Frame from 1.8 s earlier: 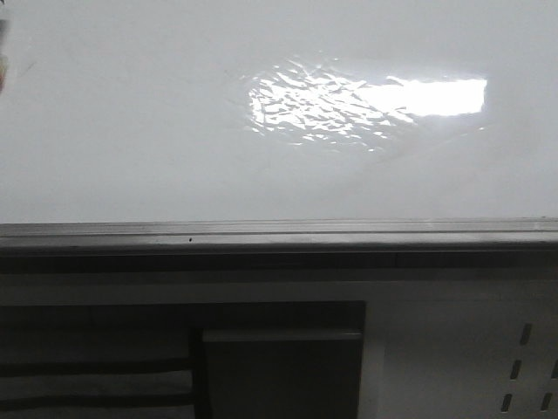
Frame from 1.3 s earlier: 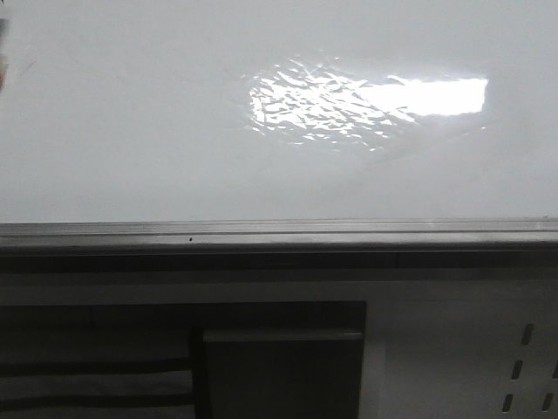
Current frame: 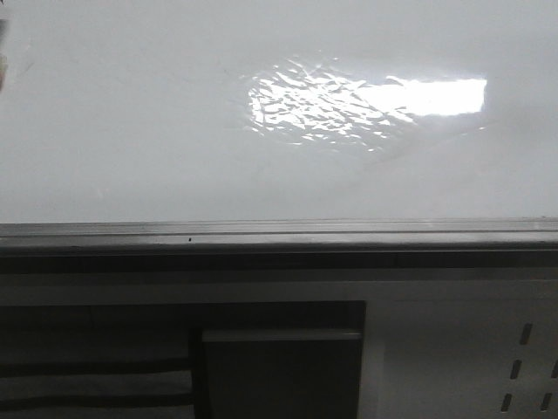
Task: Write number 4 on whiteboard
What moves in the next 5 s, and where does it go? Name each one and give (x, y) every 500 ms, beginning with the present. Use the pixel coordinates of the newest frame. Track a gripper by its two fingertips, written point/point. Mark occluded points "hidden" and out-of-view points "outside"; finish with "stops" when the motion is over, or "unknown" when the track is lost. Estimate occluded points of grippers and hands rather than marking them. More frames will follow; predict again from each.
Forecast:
tape-wrapped black marker: (2, 66) (2, 66) (2, 66) (2, 66) (2, 66) (2, 65) (38, 49) (135, 19) (199, 11) (241, 19) (250, 19)
robot's left gripper: outside outside outside outside outside/(16, 89) outside/(8, 86) outside/(10, 66) outside (249, 12)/(250, 17) (253, 15)/(254, 20) (253, 15)/(254, 20)

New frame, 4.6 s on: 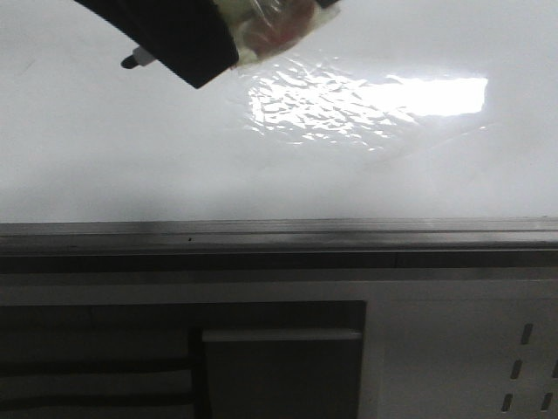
tape-wrapped black marker: (249, 20) (250, 18) (328, 3) (383, 5) (416, 15) (363, 64) (363, 45) (370, 46) (368, 93) (363, 17) (368, 16)
robot's left gripper: (253, 15)/(254, 20) (252, 16)/(253, 21) outside outside outside outside outside outside outside outside (355, 4)/(374, 29)
robot's right gripper: outside outside outside outside outside/(465, 2) (380, 41)/(391, 43) (411, 88)/(421, 90) (392, 10)/(403, 12) (390, 63)/(397, 62) outside outside

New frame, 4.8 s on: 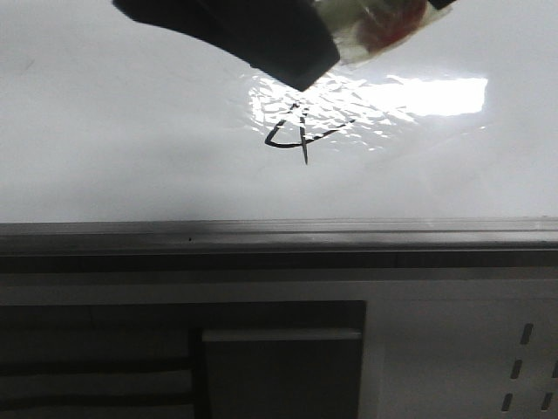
tape-wrapped black marker: (366, 17) (370, 15) (371, 13) (33, 1) hidden hidden hidden hidden hidden hidden hidden
robot's left gripper: outside/(357, 13) (361, 16)/(369, 28) (365, 20)/(369, 27) outside outside outside outside outside outside outside outside

